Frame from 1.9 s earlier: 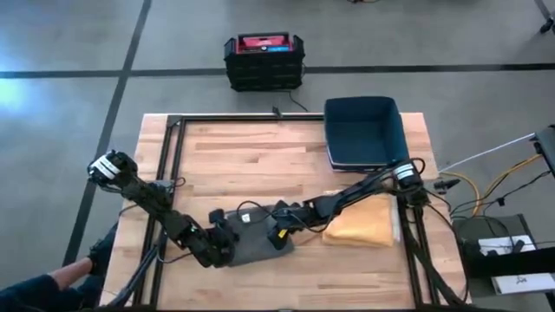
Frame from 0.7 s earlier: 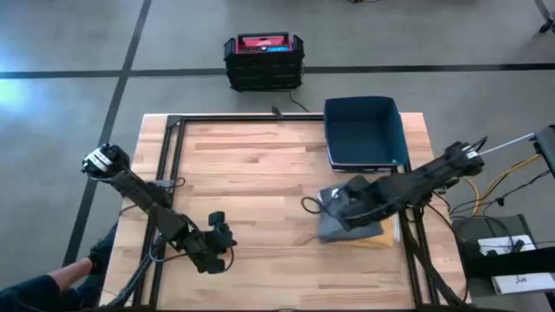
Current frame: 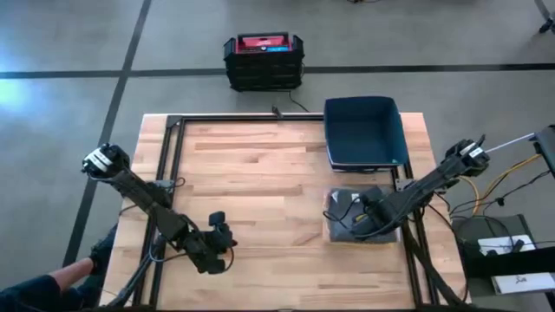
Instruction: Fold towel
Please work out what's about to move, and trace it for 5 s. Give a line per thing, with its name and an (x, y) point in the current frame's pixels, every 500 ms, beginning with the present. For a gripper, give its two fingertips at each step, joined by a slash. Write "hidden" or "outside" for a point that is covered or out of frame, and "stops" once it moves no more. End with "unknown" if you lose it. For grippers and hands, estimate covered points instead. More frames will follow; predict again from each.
gray towel: (362, 215) (364, 216) (365, 217) (337, 219) (303, 223) (291, 222) (286, 222) (283, 223) (279, 223) (283, 220) (289, 215)
orange towel: (357, 219) (357, 219) (357, 219) (331, 222) (299, 226) (290, 226) (286, 226) (283, 227) (281, 227) (285, 223) (290, 219)
white towel: (362, 216) (362, 216) (362, 216) (337, 218) (304, 220) (294, 220) (289, 220) (286, 221) (283, 221) (287, 217) (292, 213)
left gripper: (238, 244)/(237, 243) (238, 244)/(237, 243) (239, 244)/(238, 243) (239, 244)/(238, 243) (238, 244)/(238, 243) (239, 242)/(238, 240) (244, 237)/(244, 235) (250, 233)/(250, 229) (256, 229)/(257, 224) (255, 227)/(256, 223) (252, 226)/(252, 223)
right gripper: (353, 225)/(356, 228) (359, 227)/(358, 222) (369, 237)/(366, 227) (344, 237)/(342, 228) (310, 232)/(310, 227) (308, 226)/(308, 218) (305, 225)/(305, 219) (302, 224)/(303, 223) (298, 223)/(301, 227) (298, 221)/(302, 225) (300, 218)/(303, 222)

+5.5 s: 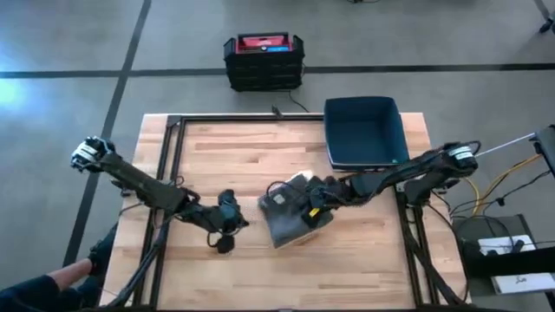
gray towel: (295, 211) (320, 149) (341, 118) (348, 118) (349, 108) (353, 126) (354, 133) (356, 133) (359, 131) stops
orange towel: (296, 214) (322, 153) (344, 123) (351, 125) (352, 115) (354, 131) (356, 138) stops
white towel: (297, 208) (324, 148) (346, 119) (354, 120) (355, 111) (358, 127) (361, 133) (363, 133) stops
left gripper: (249, 224)/(249, 223) (246, 222)/(246, 220) (247, 223)/(247, 221) (247, 223)/(247, 221) (248, 224)/(248, 222) (249, 224)/(249, 223) (250, 224)/(250, 223) (249, 217)/(249, 215) (247, 205)/(247, 203) (241, 185)/(241, 184) (232, 178)/(232, 176)
right gripper: (301, 216)/(304, 219) (319, 159)/(321, 162) (341, 127)/(344, 131) (348, 124)/(350, 127) (350, 113)/(353, 116) (353, 128)/(356, 131) (354, 130)/(361, 137) (351, 132)/(361, 145) (348, 139)/(357, 157) (335, 160)/(340, 172) (334, 179)/(334, 181)

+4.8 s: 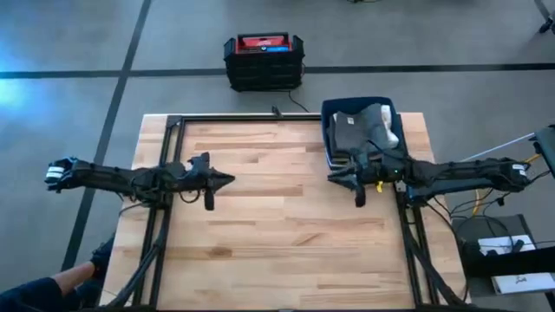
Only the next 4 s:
left gripper: (235, 179)/(235, 177) (228, 178)/(228, 176) (227, 179)/(227, 177) (224, 184)/(224, 182) (222, 186)/(222, 184) (223, 187)/(223, 186) (225, 190)/(225, 188) stops
right gripper: (328, 177)/(328, 179) (343, 182)/(343, 184) (348, 178)/(348, 179) (349, 182)/(349, 184) stops

